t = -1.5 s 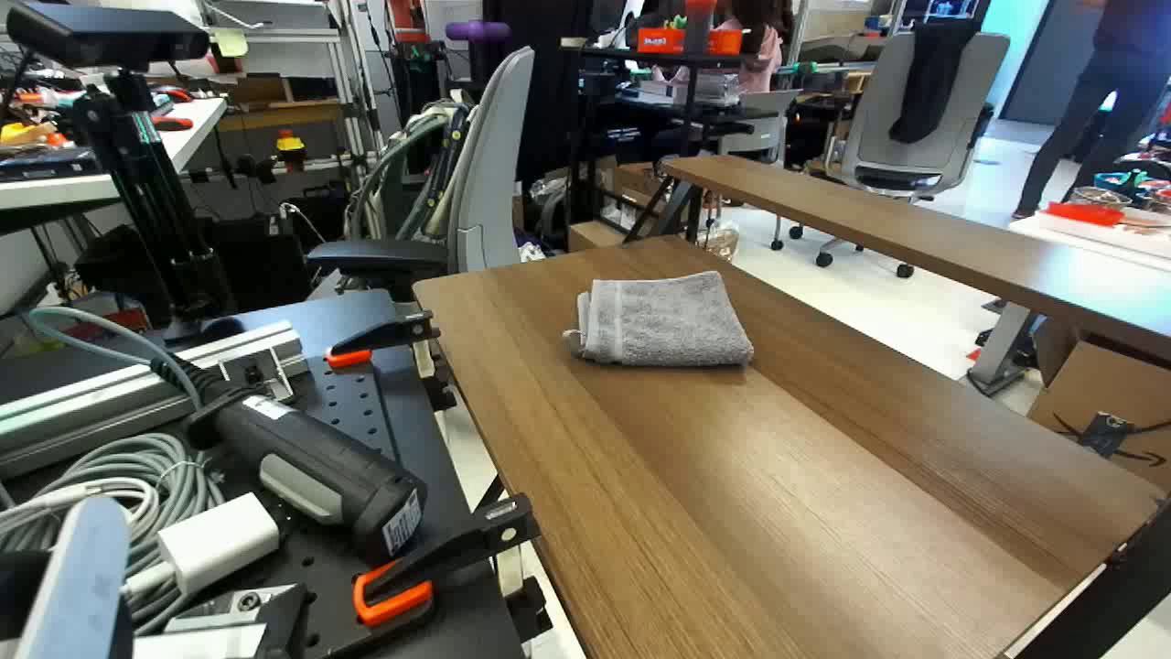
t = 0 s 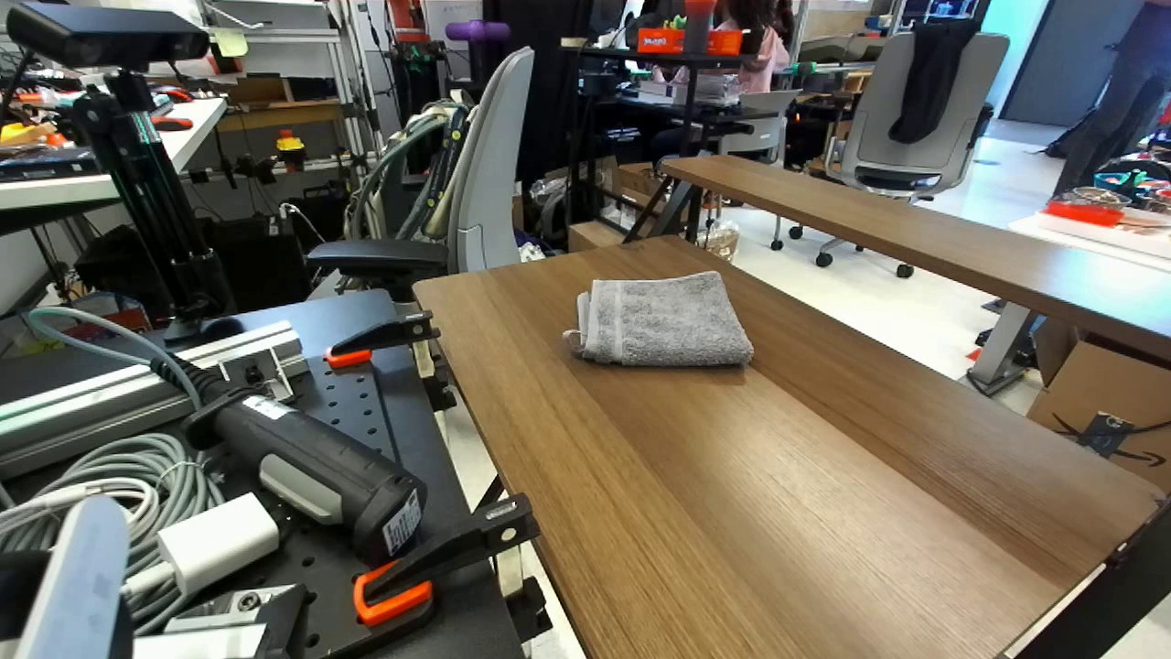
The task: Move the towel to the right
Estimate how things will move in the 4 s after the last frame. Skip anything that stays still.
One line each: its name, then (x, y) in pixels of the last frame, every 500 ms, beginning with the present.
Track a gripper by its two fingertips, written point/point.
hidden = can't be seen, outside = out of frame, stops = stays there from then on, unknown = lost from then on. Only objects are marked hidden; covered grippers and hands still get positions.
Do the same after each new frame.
folded gray towel: (662, 320) (662, 320) (662, 320) (662, 320) (662, 320) (672, 328) (707, 360) (762, 415) (818, 469)
gripper: outside (552, 43)/(501, 47) (601, 191)/(563, 173) (638, 265)/(607, 240) (663, 305)/(634, 276) (669, 340)/(644, 307) (705, 372)/(680, 332) (814, 473)/(782, 409) (855, 514)/(822, 439)

